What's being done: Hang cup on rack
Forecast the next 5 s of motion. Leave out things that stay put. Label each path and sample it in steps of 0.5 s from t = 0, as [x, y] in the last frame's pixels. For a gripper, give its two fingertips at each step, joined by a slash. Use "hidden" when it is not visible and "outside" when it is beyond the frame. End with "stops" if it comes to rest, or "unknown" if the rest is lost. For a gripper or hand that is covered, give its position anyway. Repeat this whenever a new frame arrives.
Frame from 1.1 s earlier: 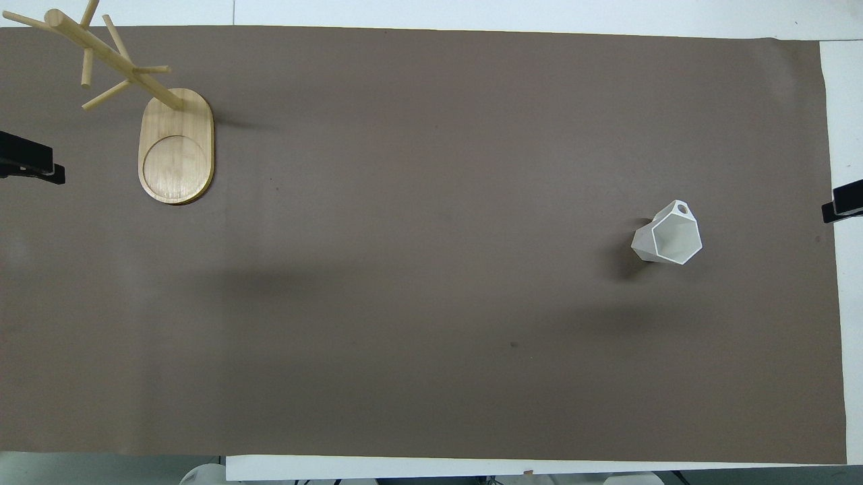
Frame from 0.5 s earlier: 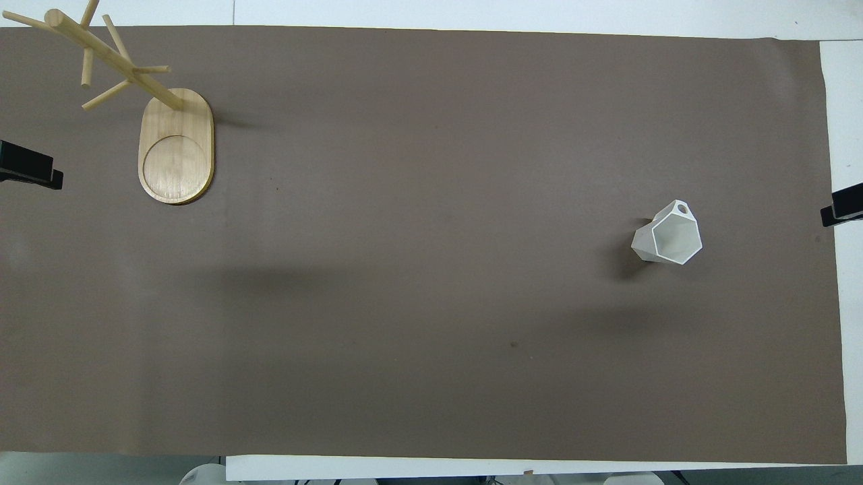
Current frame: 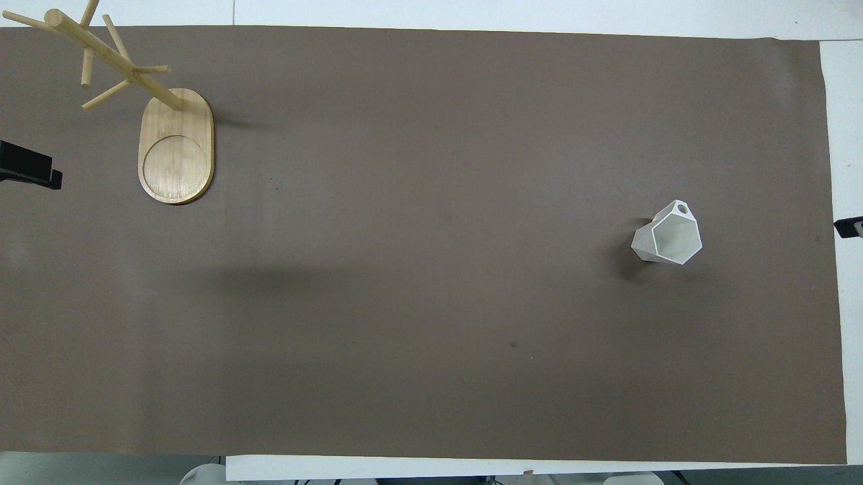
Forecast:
white faceted cup: [667, 234] [667, 234] [667, 234] [667, 234] [667, 234] [667, 235] [665, 238] [643, 222] [564, 184] [475, 166] [446, 173]
robot's left gripper: [50, 180]/outside [44, 180]/outside [44, 180]/outside [44, 180]/outside [44, 180]/outside [43, 180]/outside [40, 180]/outside [39, 190]/outside [100, 180]/[26, 188] [307, 192]/[240, 211] [395, 181]/[332, 203]
robot's right gripper: outside/[836, 226] [821, 200]/[809, 252] [732, 219]/[724, 268] [702, 228]/[696, 275] [678, 226]/[673, 273] [663, 219]/[658, 265] [648, 222]/[644, 266] [628, 212]/[625, 251] [543, 161]/[537, 205] [466, 157]/[452, 202] [442, 163]/[426, 208]

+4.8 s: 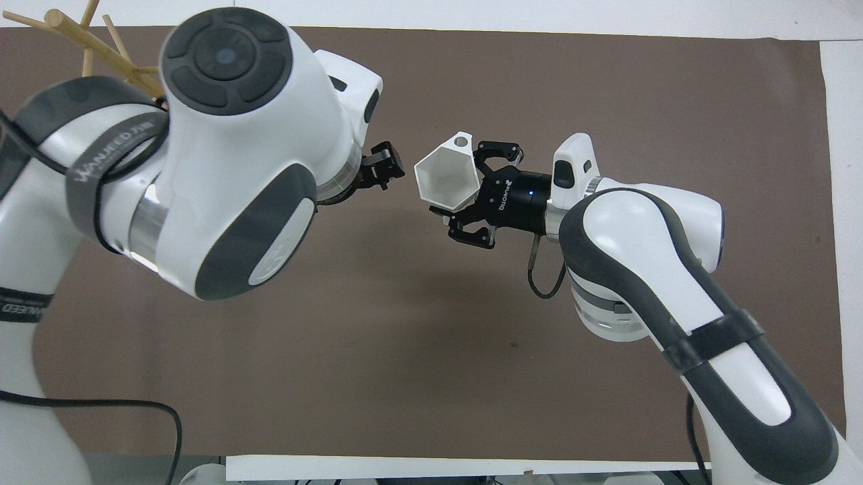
white faceted cup: [448, 172] [444, 174] [445, 174] [447, 173] [424, 156] [313, 109] [238, 98] [208, 89] [193, 90] [182, 91] [170, 95]
robot's left gripper: [375, 181]/[311, 203] [408, 175]/[346, 199] [440, 175]/[396, 192] [420, 183]/[417, 184] [416, 177]/[414, 179] [296, 128]/[294, 130] [211, 120]/[209, 123] [192, 111]/[191, 113] [181, 112]/[181, 115] [169, 114]/[168, 117] [190, 122]/[175, 156]
robot's right gripper: [447, 162]/[432, 206] [443, 163]/[427, 207] [445, 162]/[428, 206] [446, 161]/[430, 205] [456, 154]/[436, 208] [583, 167]/[576, 224] [770, 181]/[767, 240] outside/[846, 221] outside/[851, 229] outside/[813, 232] outside/[815, 241]

